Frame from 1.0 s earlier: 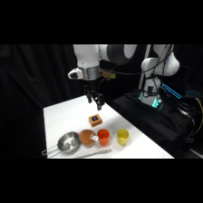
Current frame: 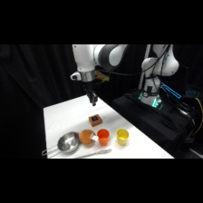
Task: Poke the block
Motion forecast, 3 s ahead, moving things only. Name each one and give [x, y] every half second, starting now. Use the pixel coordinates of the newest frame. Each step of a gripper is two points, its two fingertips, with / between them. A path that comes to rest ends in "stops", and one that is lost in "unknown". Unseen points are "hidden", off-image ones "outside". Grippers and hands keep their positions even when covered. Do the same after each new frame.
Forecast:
black two-finger robot gripper: [91, 102]/[94, 106] [94, 106]/[95, 107] [94, 111]/[95, 112] [96, 115]/[97, 115] [96, 113]/[97, 113] [97, 110]/[98, 111] [97, 109]/[98, 110]

